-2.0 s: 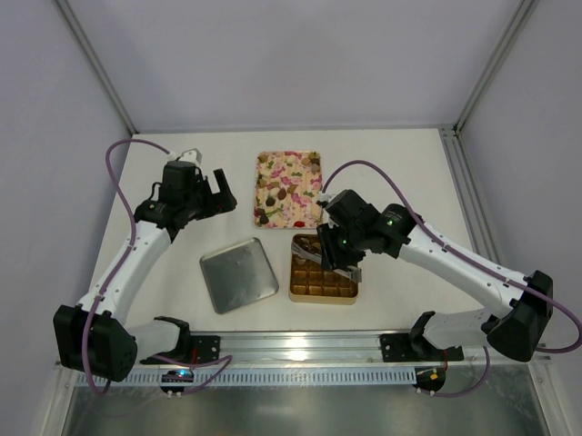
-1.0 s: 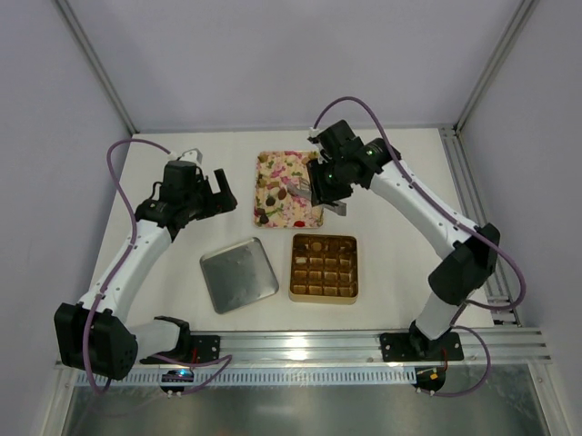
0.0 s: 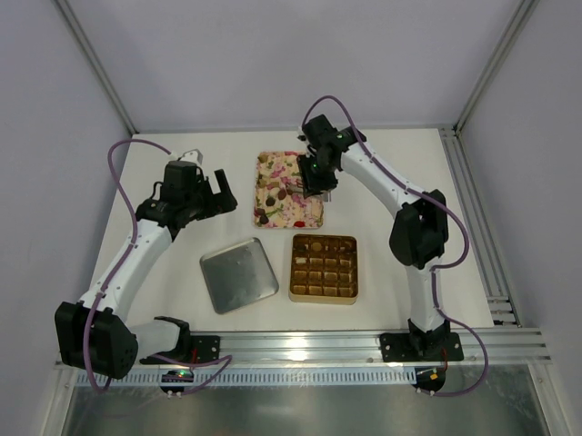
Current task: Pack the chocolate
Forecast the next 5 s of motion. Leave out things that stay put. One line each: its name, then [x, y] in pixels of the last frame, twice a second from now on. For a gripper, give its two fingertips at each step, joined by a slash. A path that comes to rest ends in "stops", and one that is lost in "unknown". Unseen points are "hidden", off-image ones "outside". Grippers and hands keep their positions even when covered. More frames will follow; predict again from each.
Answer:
metal tongs: [307, 191] [307, 190] [312, 192] [312, 190] [312, 192] [316, 188] [320, 189] [327, 202] [338, 221] [347, 240] [347, 259]
brown chocolate piece: [299, 184] [299, 184] [299, 184] [299, 184] [299, 184] [302, 184] [306, 185] [309, 195] [314, 211] [317, 227] [317, 246]
robot's right gripper: [306, 198]/[317, 196] [304, 198]/[314, 197] [308, 200]/[318, 198] [307, 197]/[317, 194] [308, 199]/[316, 197] [309, 198]/[318, 196] [315, 195]/[323, 193] [322, 200]/[331, 198] [337, 221]/[346, 219] [344, 247]/[353, 245] [342, 271]/[351, 267]

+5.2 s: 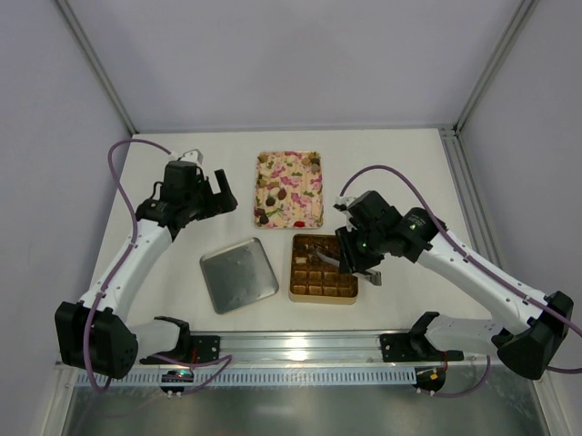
metal tongs: [346, 266] [342, 256] [322, 208] [306, 194] [300, 195] [300, 195] [301, 194] [302, 194] [300, 195] [301, 195] [310, 194]
robot's right gripper: [341, 270]/[350, 267] [341, 269]/[352, 265] [318, 214]/[330, 211] [302, 197]/[313, 194] [298, 203]/[310, 199] [298, 204]/[309, 200] [301, 202]/[310, 199] [299, 198]/[310, 194] [299, 202]/[309, 199] [300, 202]/[309, 199] [308, 200]/[317, 197]

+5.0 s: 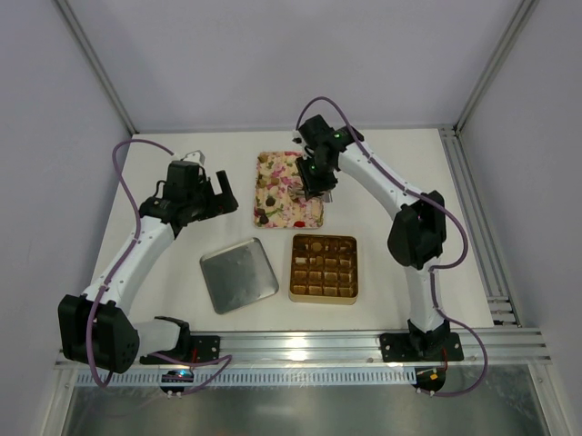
metal tongs: [309, 193] [312, 196] [313, 199] [314, 204] [314, 201] [315, 197] [321, 198] [330, 199] [354, 231] [363, 257] [362, 266]
dark oval chocolate: [292, 192] [295, 194] [296, 197] [296, 201] [296, 198] [296, 195] [301, 193] [307, 192] [326, 219] [333, 245] [331, 256]
robot's right gripper: [308, 199]/[316, 197] [309, 202]/[317, 200] [309, 205]/[319, 202] [311, 210]/[322, 207] [313, 210]/[321, 208] [312, 203]/[320, 201] [315, 201]/[323, 199] [327, 203]/[336, 201] [355, 238]/[364, 235] [358, 265]/[367, 262] [356, 272]/[365, 269]

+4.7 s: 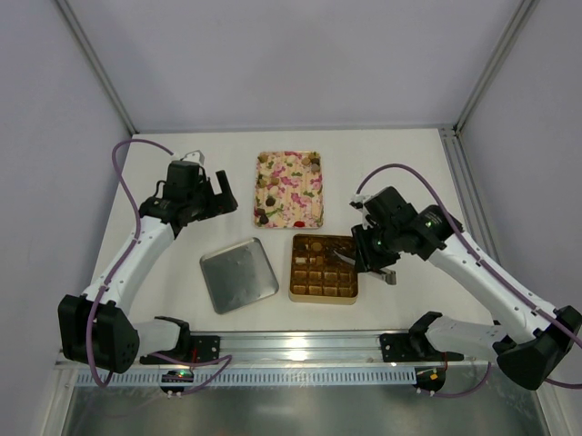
metal tongs: [363, 265] [361, 266] [345, 245] [325, 219] [298, 179] [294, 177] [290, 181] [291, 182] [292, 183] [295, 182] [308, 179]
round caramel chocolate: [275, 181] [275, 181] [275, 181] [275, 181] [275, 181] [275, 181] [275, 181] [275, 181] [276, 178] [279, 175] [288, 168]
robot's right gripper: [357, 269]/[366, 267] [355, 272]/[366, 268] [356, 270]/[368, 266] [322, 224]/[334, 220] [295, 185]/[308, 182] [290, 181]/[303, 178] [287, 188]/[298, 184] [287, 189]/[297, 186] [290, 190]/[297, 187] [293, 189]/[299, 186] [300, 176]/[306, 174]

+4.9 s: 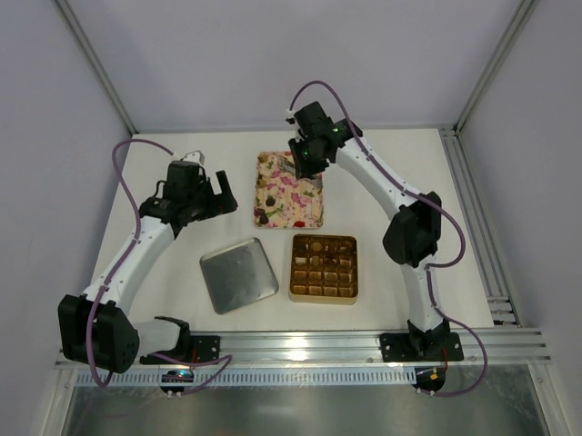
metal tongs: [300, 173] [332, 198] [363, 239] [375, 265] [376, 271] [376, 272] [374, 263] [374, 225] [382, 188] stops
round caramel chocolate: [282, 163] [308, 182] [334, 219] [345, 245] [346, 253] [346, 255] [346, 260] stops
robot's right gripper: [298, 178]/[304, 176] [324, 194]/[331, 192] [364, 248]/[371, 247] [371, 269]/[378, 268] [372, 276]/[379, 274] [371, 278]/[381, 276] [372, 277]/[382, 275] [363, 230]/[375, 229] [380, 186]/[391, 189] [375, 190]/[390, 194] [371, 200]/[393, 204]

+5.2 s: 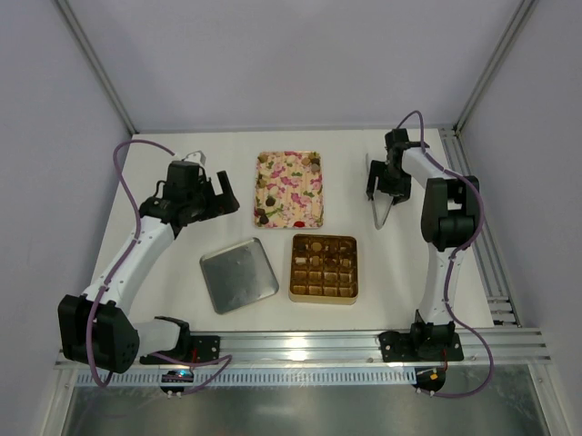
square silver tin lid: [239, 275] [239, 275] [239, 275] [239, 275] [242, 272] [239, 266] [239, 265] [239, 264] [239, 264] [237, 265] [239, 261]
robot's left gripper: [208, 213]/[238, 204] [202, 219]/[232, 209] [193, 262]/[217, 250] [199, 281]/[211, 274] [207, 274]/[207, 274] [205, 262]/[205, 262] [203, 255]/[203, 255] [202, 254]/[203, 254] [199, 257]/[210, 253] [198, 258]/[217, 251] [200, 259]/[222, 250]
robot's right gripper: [370, 200]/[394, 204] [374, 197]/[400, 204] [303, 202]/[328, 198] [285, 210]/[309, 204] [281, 219]/[303, 212] [271, 224]/[291, 216] [261, 234]/[279, 226] [261, 239]/[272, 235] [265, 245]/[272, 243] [262, 244]/[264, 243] [266, 242]/[266, 242]

